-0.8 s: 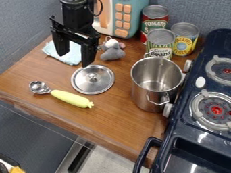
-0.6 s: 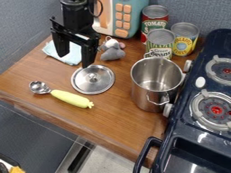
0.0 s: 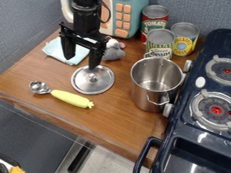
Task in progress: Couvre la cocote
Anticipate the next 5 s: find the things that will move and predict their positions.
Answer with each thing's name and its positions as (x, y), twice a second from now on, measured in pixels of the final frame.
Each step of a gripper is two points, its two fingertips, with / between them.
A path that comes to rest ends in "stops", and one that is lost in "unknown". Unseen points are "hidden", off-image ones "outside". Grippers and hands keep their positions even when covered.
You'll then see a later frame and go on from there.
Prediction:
round steel pot lid: (93, 79) (93, 79) (93, 79) (93, 79) (93, 79) (93, 79) (81, 66) (75, 43) (96, 36) (127, 38) (153, 46)
black robot gripper: (70, 58)/(93, 68) (76, 65)/(98, 74) (80, 70)/(102, 78) (82, 73)/(103, 82) (87, 76)/(102, 83) (90, 76)/(97, 79) (78, 62)/(86, 65) (71, 39)/(80, 43) (92, 31)/(101, 35) (123, 33)/(132, 37) (150, 40)/(158, 45)

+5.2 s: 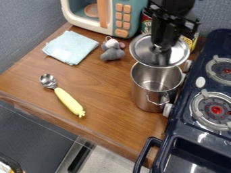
round steel pot lid: (160, 50) (159, 59) (154, 70) (155, 71) (157, 74) stops
black robot gripper: (156, 45)/(165, 49) (155, 54)/(163, 58) (151, 65)/(159, 69) (152, 67)/(160, 71) (154, 70)/(162, 74) (153, 70)/(161, 74) (152, 69)/(161, 75) (148, 68)/(162, 77) (141, 64)/(163, 77) (117, 38)/(141, 50) (93, 37)/(121, 48)

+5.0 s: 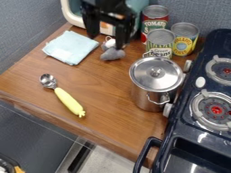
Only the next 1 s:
black robot gripper: (93, 37)/(121, 48) (95, 40)/(121, 50) (95, 42)/(120, 52)

